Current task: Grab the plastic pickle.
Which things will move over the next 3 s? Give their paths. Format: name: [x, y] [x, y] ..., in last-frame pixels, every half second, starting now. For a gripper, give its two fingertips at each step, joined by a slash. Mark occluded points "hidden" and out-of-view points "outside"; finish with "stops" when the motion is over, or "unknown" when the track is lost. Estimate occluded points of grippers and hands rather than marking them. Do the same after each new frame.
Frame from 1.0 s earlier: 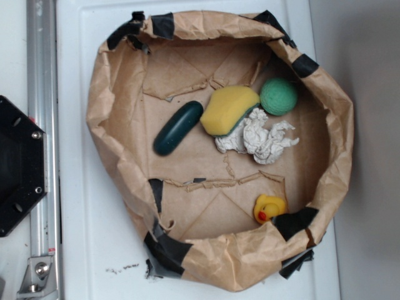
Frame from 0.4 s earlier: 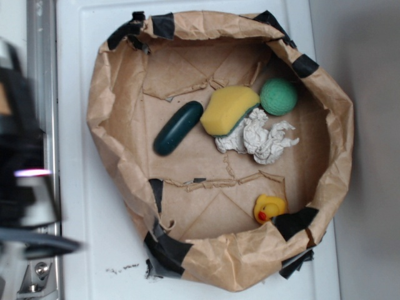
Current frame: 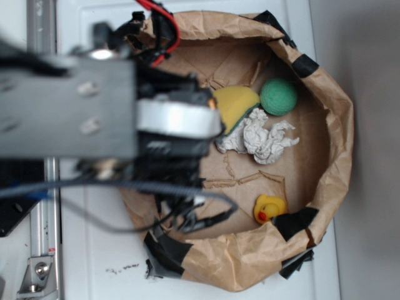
dark green plastic pickle: hidden [178, 128] [178, 128] [178, 128] [183, 127] [197, 123] [210, 119]
green ball: [278, 96] [278, 96] [278, 96] [278, 96] [277, 95] [274, 93] [272, 90]
crumpled white paper: [257, 137] [257, 137] [257, 137] [257, 137] [258, 137] [262, 135] [266, 133]
black robot gripper: [175, 203]/[156, 56] [192, 173]/[159, 71] [195, 167]/[160, 74] [190, 160]/[163, 91] [192, 153]/[171, 102] [204, 145]/[188, 103] [216, 136]/[204, 104]

